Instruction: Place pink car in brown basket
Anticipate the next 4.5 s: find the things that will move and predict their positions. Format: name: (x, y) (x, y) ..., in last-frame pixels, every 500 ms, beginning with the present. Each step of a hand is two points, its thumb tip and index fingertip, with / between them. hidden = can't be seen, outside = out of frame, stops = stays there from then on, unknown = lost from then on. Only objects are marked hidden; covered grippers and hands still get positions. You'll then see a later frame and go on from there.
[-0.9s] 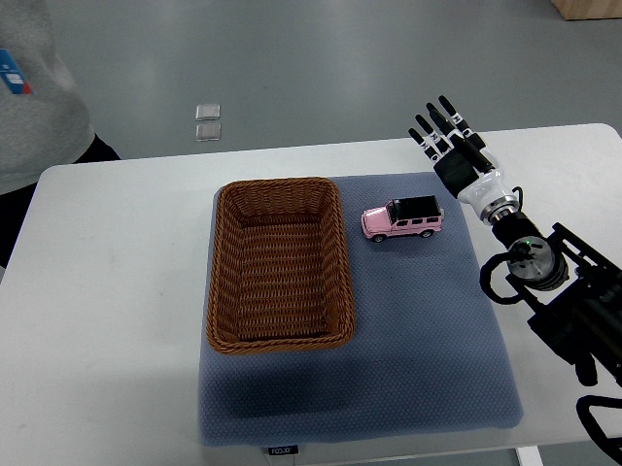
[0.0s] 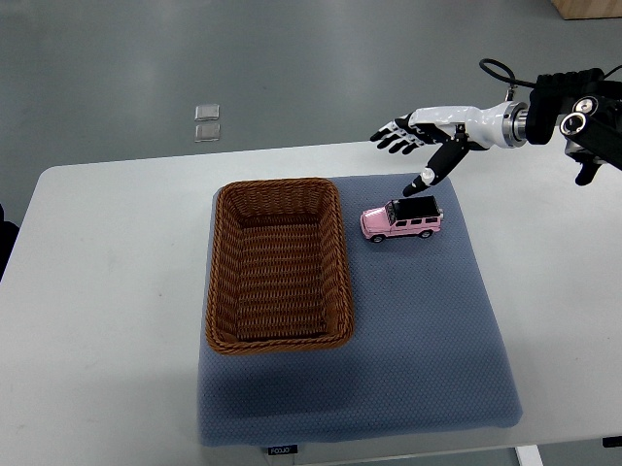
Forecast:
pink toy car: (402, 219) (402, 219) (402, 219) (392, 221) (400, 172) (320, 212) (272, 243) (272, 254) stops
black and white robot hand: (406, 192)/(372, 139) (433, 209)/(390, 173) (435, 226)/(405, 196) (425, 228)/(398, 199) (441, 174)/(408, 147) (356, 207)/(323, 180) (307, 237)/(274, 209) (343, 235)/(310, 198) (431, 191)/(393, 137) (502, 156)/(460, 89)

